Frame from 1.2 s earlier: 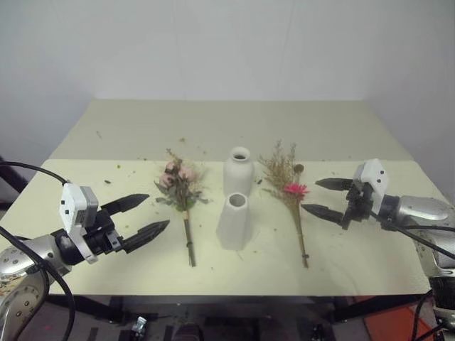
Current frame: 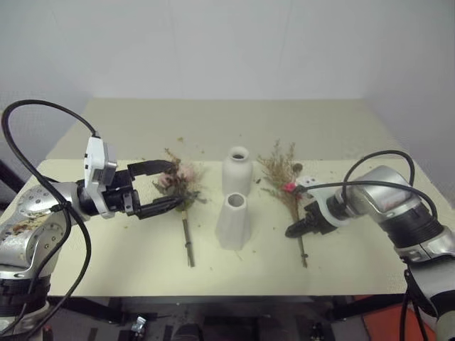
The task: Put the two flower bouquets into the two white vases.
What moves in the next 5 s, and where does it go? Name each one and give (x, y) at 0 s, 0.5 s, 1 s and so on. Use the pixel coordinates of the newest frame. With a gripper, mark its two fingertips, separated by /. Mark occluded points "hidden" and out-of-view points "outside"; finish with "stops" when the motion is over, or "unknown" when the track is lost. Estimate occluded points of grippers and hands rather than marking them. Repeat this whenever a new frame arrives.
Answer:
bouquet with bright pink daisies: (288, 192) (282, 175) (296, 64) (254, 27) (238, 57) (233, 79) (236, 98) (234, 106) (238, 106) (243, 106) (244, 106)
bouquet with pale pink roses: (181, 196) (181, 196) (181, 196) (181, 196) (181, 196) (181, 196) (181, 196) (181, 196) (171, 151) (162, 106) (169, 64)
left gripper: (176, 165)/(185, 200) (181, 162)/(192, 197) (179, 154)/(189, 185) (178, 149)/(192, 173) (175, 151)/(191, 174) (174, 153)/(190, 176) (173, 166)/(187, 186) (181, 221)/(184, 225) (174, 188)/(178, 191) (167, 154)/(172, 158) (178, 124)/(183, 128)
right gripper: (289, 229)/(286, 235) (296, 203)/(293, 209) (289, 119)/(287, 123) (241, 81)/(238, 84) (232, 113)/(230, 116) (236, 134)/(229, 140) (255, 139)/(236, 157) (268, 153)/(262, 184) (273, 159)/(270, 190) (277, 164)/(278, 197) (288, 169)/(292, 203)

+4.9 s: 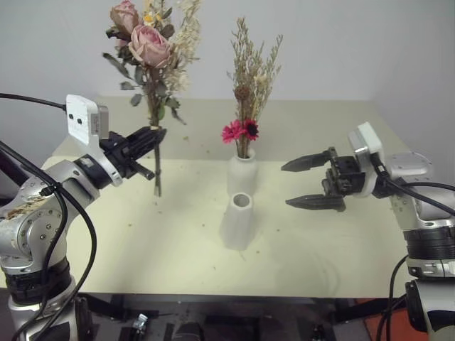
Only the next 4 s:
bouquet with pale pink roses: (154, 70) (202, 52) (239, 44) (263, 71) (264, 88) (264, 97) (263, 107) (263, 119) (260, 131)
left gripper: (161, 128)/(167, 131) (207, 116)/(214, 120) (240, 112)/(247, 117) (257, 137)/(263, 141) (249, 151)/(258, 160) (237, 161)/(249, 176) (224, 170)/(240, 193) (234, 169)/(250, 193) (227, 178)/(242, 203)
right gripper: (281, 168)/(285, 202) (292, 170)/(296, 205) (296, 172)/(300, 207) (295, 174)/(299, 209) (294, 174)/(298, 208) (293, 172)/(296, 207) (292, 170)/(295, 205) stops

